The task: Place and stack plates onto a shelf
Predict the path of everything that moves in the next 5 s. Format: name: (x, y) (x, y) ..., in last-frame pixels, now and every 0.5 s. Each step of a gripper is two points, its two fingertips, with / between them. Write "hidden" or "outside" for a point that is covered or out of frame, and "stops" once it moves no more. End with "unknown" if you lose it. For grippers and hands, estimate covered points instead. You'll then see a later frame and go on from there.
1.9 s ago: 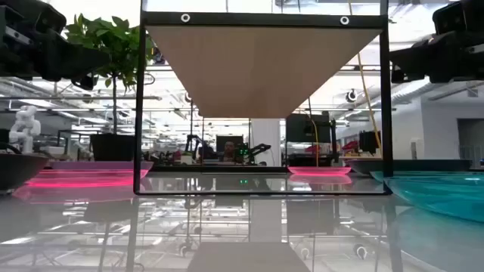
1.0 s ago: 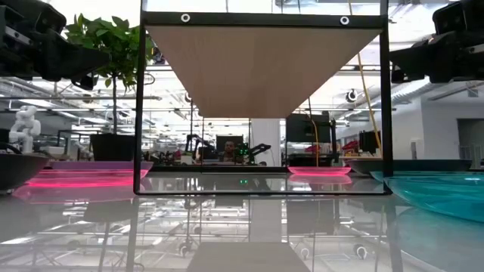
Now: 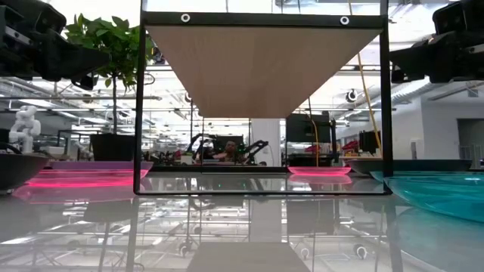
robot's left gripper: (108, 57)/(108, 57) (108, 57)/(108, 57) (108, 57)/(108, 57) (108, 57)/(108, 57) (108, 57)/(108, 57) (108, 57)/(108, 57) (108, 57)/(108, 57) (108, 57)/(108, 57) (109, 51)/(109, 51) (114, 39)/(114, 39) outside
robot's right gripper: (389, 71)/(389, 71) (389, 71)/(389, 71) (389, 71)/(389, 71) (389, 71)/(389, 71) (387, 63)/(387, 63) (376, 38)/(376, 38) (361, 1)/(361, 1) outside (359, 12)/(359, 12) (381, 37)/(381, 37) (388, 76)/(388, 76)

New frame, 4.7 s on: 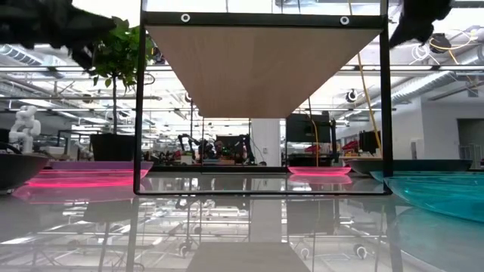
dark green plate: (408, 168) (408, 168) (408, 168) (408, 168) (408, 168) (410, 168) (405, 168) (390, 168) (385, 152) (379, 131) (366, 104)
robot's left gripper: (116, 22)/(116, 22) outside outside (171, 18)/(171, 18) (178, 18)/(178, 18) (184, 9)/(184, 9) (186, 6)/(186, 6) stops
robot's right gripper: (384, 52)/(384, 52) (396, 92)/(396, 92) (413, 121)/(413, 121) (401, 145)/(398, 145) (401, 147)/(396, 145) (377, 158)/(376, 156) (380, 169)/(380, 166) (381, 170)/(381, 170) (385, 153)/(385, 153) (378, 130)/(378, 130) (370, 105)/(370, 105)

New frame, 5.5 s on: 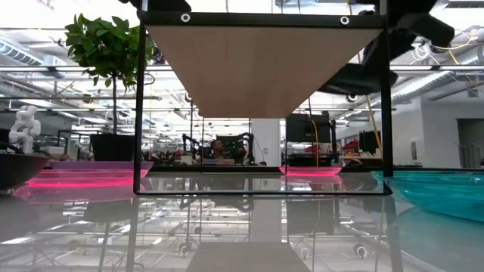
dark green plate: (349, 79) hidden (299, 11) (287, 14) (277, 16) (274, 19) (270, 11) (264, 5) (253, 6) stops
robot's left gripper: (189, 12)/(189, 12) (214, 7)/(213, 7) outside outside outside/(215, 1) (220, 10)/(217, 11) (218, 13)/(215, 14) (202, 1)/(199, 2) outside outside outside
robot's right gripper: (356, 80)/(356, 80) (334, 56)/(334, 56) (337, 36)/(337, 36) (339, 41)/(339, 41) (338, 48)/(338, 48) (338, 48)/(338, 48) (331, 46)/(323, 43) (326, 22)/(309, 18) outside outside outside

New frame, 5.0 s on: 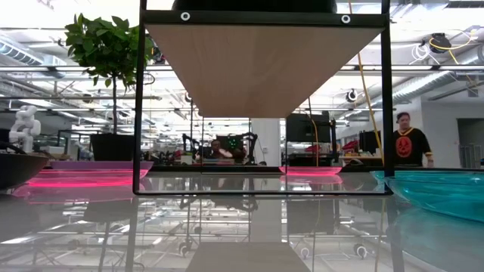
dark green plate: (254, 5) (250, 10) (250, 13) (250, 14) (250, 14) (250, 14) (259, 14) stops
robot's left gripper: outside outside outside outside (150, 51)/(144, 50) (170, 57)/(166, 56) (176, 55)/(172, 54) (145, 66)/(142, 67) (147, 65)/(144, 66) stops
robot's right gripper: outside outside outside outside outside outside outside (363, 10)/(345, 11) (337, 37)/(328, 33) (332, 37)/(324, 33) (338, 27)/(331, 26)

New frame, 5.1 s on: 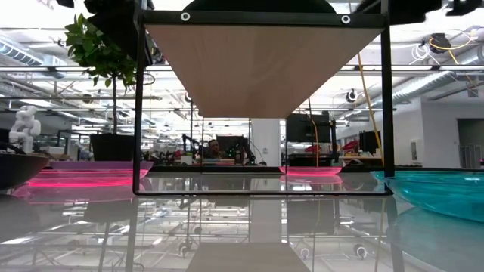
translucent teal plate: (442, 182) (442, 182) (442, 182) (442, 182) (442, 182) (444, 177) (444, 174) (438, 173) (409, 125) (371, 72) hidden
robot's left gripper: (149, 64)/(146, 65) (152, 62)/(149, 64) (143, 55)/(141, 55) (142, 58)/(139, 58) (147, 53)/(144, 53) stops
robot's right gripper: (346, 32)/(338, 32) (425, 65)/(409, 74) outside outside outside outside outside outside (447, 107)/(447, 107) (390, 52)/(390, 52) (331, 42)/(331, 42)

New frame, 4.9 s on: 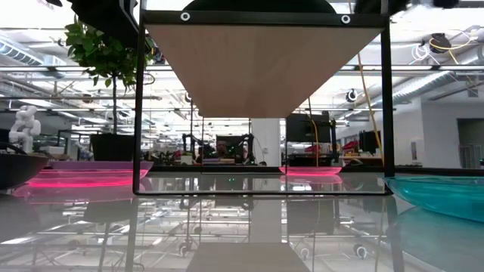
robot's left gripper: (149, 50)/(147, 50) (149, 50)/(147, 50) (150, 50)/(147, 50) (150, 50)/(147, 50) (149, 50)/(147, 50) (149, 50)/(147, 50) (149, 50)/(147, 50) (148, 51)/(145, 50) (147, 50)/(144, 49) (131, 45)/(127, 41) (93, 46)/(89, 40)
robot's right gripper: (342, 43)/(342, 43) (302, 44)/(302, 44) (278, 69)/(278, 69) (276, 89)/(276, 89) (276, 89)/(276, 89) (275, 91)/(275, 91) (274, 97)/(273, 96) (277, 90)/(271, 85) (292, 52)/(286, 48) (334, 24)/(326, 26) (368, 1)/(355, 7)

